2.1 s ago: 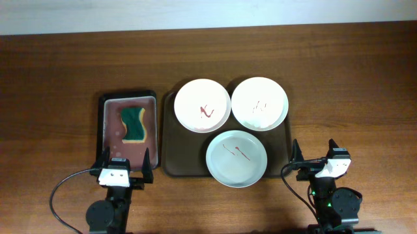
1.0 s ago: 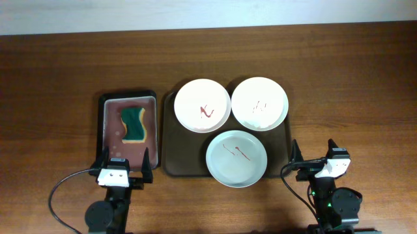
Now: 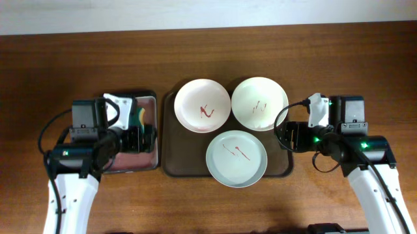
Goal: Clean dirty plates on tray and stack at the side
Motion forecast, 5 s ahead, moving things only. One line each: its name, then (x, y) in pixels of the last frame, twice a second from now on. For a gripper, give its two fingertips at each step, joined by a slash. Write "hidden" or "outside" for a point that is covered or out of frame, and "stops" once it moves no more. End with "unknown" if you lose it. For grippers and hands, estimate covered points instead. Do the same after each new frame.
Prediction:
green and yellow sponge: (134, 125) (134, 125) (134, 125) (134, 125) (134, 127) (133, 129) (133, 130) (132, 127) (132, 109) (133, 109) (144, 129)
robot's left gripper: (124, 128)/(157, 130) (114, 125)/(144, 121) (104, 117)/(134, 109) (124, 126)/(143, 121) (135, 129)/(136, 129) (132, 127)/(132, 127) (132, 129)/(132, 129) (132, 130)/(132, 130) (127, 94)/(127, 94) (123, 100)/(123, 100) (145, 131)/(145, 131)
robot's right gripper: (275, 131)/(304, 131) (274, 131)/(302, 131) (273, 136)/(302, 136) (273, 136)/(302, 136) (276, 137)/(299, 137) (263, 153)/(277, 153) (262, 158)/(264, 158) stops

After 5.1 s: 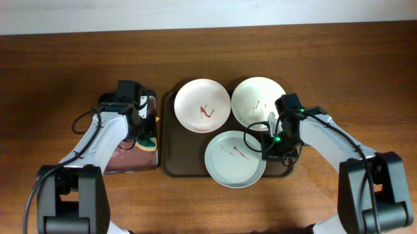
green and yellow sponge: (147, 135) (189, 137) (230, 138) (227, 147) (225, 156) (221, 158) (218, 155) (214, 151) (225, 159) stops
pale blue plate: (235, 159) (234, 159) (233, 159) (229, 162) (225, 165) stops
robot's left gripper: (148, 132)/(148, 132) (147, 127)/(147, 127) (229, 135)/(229, 135) (240, 151)/(240, 151) (214, 157)/(214, 157) (228, 157)/(228, 157) (238, 155)/(238, 155) (224, 156)/(224, 156) (231, 154)/(231, 154) (236, 165)/(236, 165) (215, 156)/(215, 156)
robot's right gripper: (263, 159)/(263, 159) (263, 159)/(263, 159) (261, 158)/(261, 158) (257, 158)/(257, 158) (256, 159)/(256, 159) (251, 161)/(257, 162) (253, 167)/(254, 167) stops

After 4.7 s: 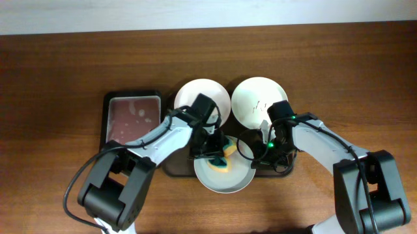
green and yellow sponge: (222, 156) (233, 163) (237, 170) (210, 153) (185, 144) (162, 140) (139, 136) (135, 135) stops
pale blue plate: (225, 164) (225, 166) (225, 165) (225, 166) (226, 153) (228, 133) (230, 113) (260, 105) (292, 111) (321, 124) (321, 124)
robot's left gripper: (222, 155)/(222, 155) (233, 161)/(233, 161) (237, 168)/(237, 168) (204, 156)/(204, 156) (167, 136)/(167, 136) (138, 133)/(138, 133) stops
robot's right gripper: (252, 168)/(253, 168) (252, 168)/(253, 168) (253, 168)/(253, 168) (252, 168)/(252, 168) (253, 167)/(253, 167) (275, 135)/(275, 135) (263, 114)/(263, 114) (266, 112)/(266, 112) (359, 131)/(359, 132) (301, 109)/(314, 118) (215, 126)/(225, 127)

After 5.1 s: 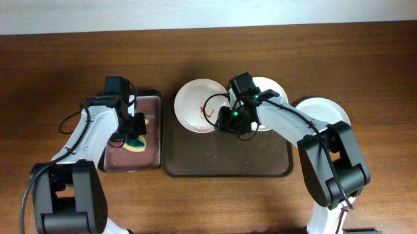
green and yellow sponge: (135, 135) (135, 135) (135, 135) (135, 135) (135, 135) (135, 135) (139, 132) (144, 125) (196, 128) (198, 128) (199, 127)
pale pink plate: (203, 105) (201, 107) (202, 110) (201, 146) (201, 146) (200, 140) (201, 135) (204, 130) stops
robot's left gripper: (135, 133)/(135, 133) (135, 133)/(135, 133) (135, 133)/(135, 133) (135, 133)/(135, 133) (135, 133)/(135, 133) (135, 133)/(135, 133) (136, 133)/(136, 133) (138, 131)/(138, 131) (204, 122)/(204, 122) (196, 129)/(196, 129) (207, 135)/(207, 135)
robot's right gripper: (215, 127)/(224, 129) (218, 143)/(225, 144) (219, 128)/(223, 129) (228, 146)/(234, 146) (215, 129)/(226, 120) (226, 140)/(226, 140) (222, 129)/(228, 130) (231, 138)/(231, 138) (231, 138)/(231, 138) (231, 138)/(231, 138) (233, 142)/(233, 142)

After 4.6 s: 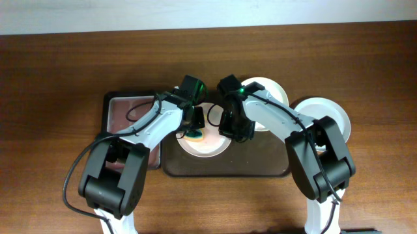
green and yellow sponge: (195, 127) (200, 127) (204, 127) (196, 131) (167, 125) (139, 120) (135, 124) (138, 131) stops
pale pink plate: (205, 129) (206, 130) (206, 131) (206, 134) (207, 134) (207, 134) (220, 114) (228, 94) (260, 98) (297, 107) (289, 122)
robot's left gripper: (192, 125)/(192, 125) (212, 138)/(212, 138) (196, 124)/(196, 124) (198, 126)/(198, 126) (184, 131)/(184, 131) (137, 116)/(137, 116) (135, 130)/(146, 128) (140, 129)/(141, 129) (141, 139)/(141, 139) (126, 135)/(154, 129) (130, 133)/(148, 129)
robot's right gripper: (231, 139)/(231, 139) (233, 142)/(233, 142) (233, 140)/(233, 141) (233, 143)/(234, 143) (231, 143)/(235, 144) (228, 138)/(228, 138) (261, 107)/(261, 107) (258, 101)/(258, 101) (349, 104)/(349, 104) (366, 129)/(366, 129) (312, 117)/(312, 117)

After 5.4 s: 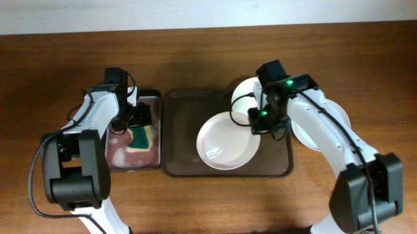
pale pink plate: (228, 140) (218, 140) (214, 140) (218, 126) (224, 108) (220, 99) (227, 117) (225, 125) (221, 131) (218, 134) (214, 136)
robot's left gripper: (129, 125)/(149, 121) (132, 128)/(146, 125) (136, 141)/(144, 139) (140, 140)/(142, 140) (139, 140)/(142, 140) (140, 140)/(142, 140) (140, 140)/(141, 140) (128, 106)/(129, 106) (124, 104)/(125, 104) (124, 105)/(124, 105) (148, 129)/(148, 129)
robot's right gripper: (256, 131)/(256, 131) (240, 133)/(240, 132) (239, 140)/(244, 139) (256, 115)/(256, 115) (255, 106)/(255, 106) (242, 102)/(242, 102) (255, 115)/(255, 115) (250, 130)/(250, 130) (249, 132)/(249, 132) (247, 134)/(247, 134) (240, 142)/(240, 142)

